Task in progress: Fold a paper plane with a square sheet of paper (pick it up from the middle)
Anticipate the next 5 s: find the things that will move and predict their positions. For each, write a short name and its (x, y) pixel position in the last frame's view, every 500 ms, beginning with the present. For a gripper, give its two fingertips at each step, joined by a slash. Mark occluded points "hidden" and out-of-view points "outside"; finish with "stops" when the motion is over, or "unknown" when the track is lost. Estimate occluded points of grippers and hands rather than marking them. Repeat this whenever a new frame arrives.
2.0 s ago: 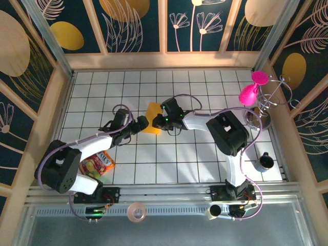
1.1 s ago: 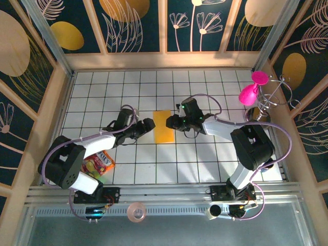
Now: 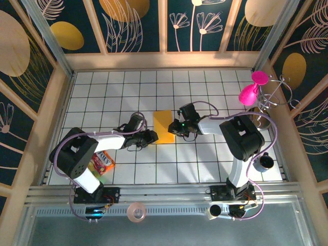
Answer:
robot's left gripper: (153, 141)/(157, 139) (157, 139)/(161, 137) (156, 134)/(159, 132) (158, 131)/(158, 131) (159, 127)/(159, 127) (159, 127)/(159, 127) (158, 128)/(158, 128) (158, 128)/(158, 128) (156, 128)/(158, 127) (151, 119)/(154, 117) (158, 124)/(159, 124)
robot's right gripper: (169, 131)/(171, 132) (169, 131)/(171, 132) (169, 131)/(171, 132) (169, 130)/(171, 131) (163, 125)/(171, 123) (160, 142)/(166, 135) (162, 139)/(166, 132) (161, 135)/(164, 131) (161, 136)/(161, 136) (160, 143)/(160, 143) (161, 146)/(161, 146)

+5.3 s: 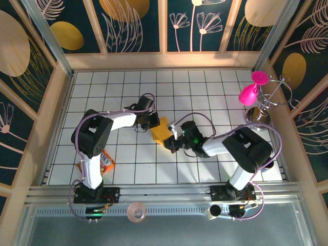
robot's left gripper: (157, 124)/(158, 124) (158, 123)/(158, 123) (158, 123)/(158, 123) (158, 123)/(158, 123) (156, 120)/(160, 120) (153, 125)/(156, 124) (158, 129)/(159, 128) (159, 131)/(160, 130) stops
robot's right gripper: (162, 142)/(162, 142) (166, 135)/(166, 135) (168, 135)/(168, 135) (169, 135)/(169, 135) (168, 135)/(168, 135) (165, 136)/(165, 136) (164, 137)/(164, 137) (165, 136)/(165, 136) stops

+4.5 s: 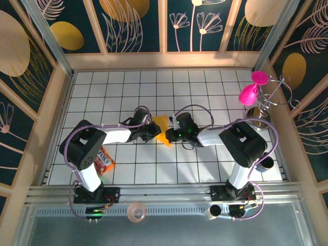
robot's right gripper: (166, 134)/(166, 134) (166, 134)/(166, 134) (165, 134)/(165, 134) (165, 134)/(165, 134) (165, 134)/(165, 134) (165, 132)/(168, 132) (163, 131)/(164, 131) (161, 135)/(161, 135) (161, 138)/(161, 138) stops

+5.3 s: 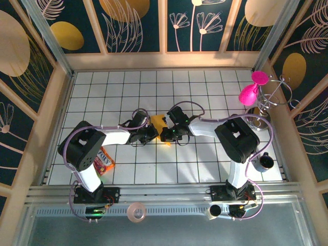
robot's left gripper: (156, 135)/(157, 135) (156, 135)/(157, 135) (156, 135)/(157, 135) (156, 135)/(157, 135) (156, 135)/(157, 135) (156, 135)/(157, 134) (156, 134)/(157, 134) (162, 134)/(162, 133) (160, 135)/(160, 135) (153, 132)/(154, 132) (146, 131)/(147, 130)
robot's right gripper: (161, 140)/(161, 140) (162, 140)/(162, 140) (163, 141)/(163, 141) (166, 143)/(166, 143) (168, 145)/(168, 145) (165, 138)/(165, 138) stops

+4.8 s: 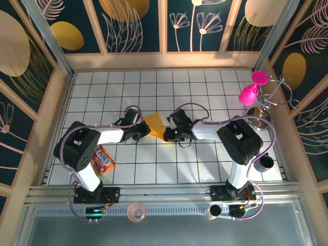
robot's left gripper: (147, 131)/(148, 130) (141, 125)/(144, 123) (145, 130)/(149, 126) (150, 134)/(154, 129) (151, 135)/(155, 131) (153, 133)/(156, 130) (155, 130)/(157, 128) (152, 131)/(154, 128) (155, 129)/(157, 127) (157, 127)/(158, 127) (156, 124)/(156, 124)
robot's right gripper: (165, 139)/(165, 139) (165, 139)/(165, 139) (165, 127)/(168, 128) (166, 131)/(169, 131) (167, 131)/(167, 131) (168, 132)/(168, 132) (168, 132)/(169, 132) (168, 131)/(168, 131) (168, 131)/(169, 131) (168, 130)/(170, 131) (168, 126)/(174, 125)

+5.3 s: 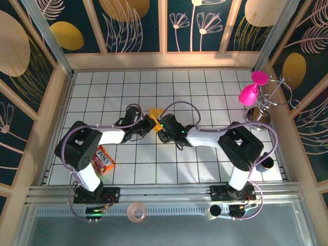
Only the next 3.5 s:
robot's left gripper: (155, 124)/(155, 124) (155, 124)/(155, 124) (152, 124)/(154, 121) (153, 121)/(155, 120) (154, 121)/(154, 120) (154, 121)/(154, 121) (152, 122)/(154, 120) (140, 116)/(145, 111)

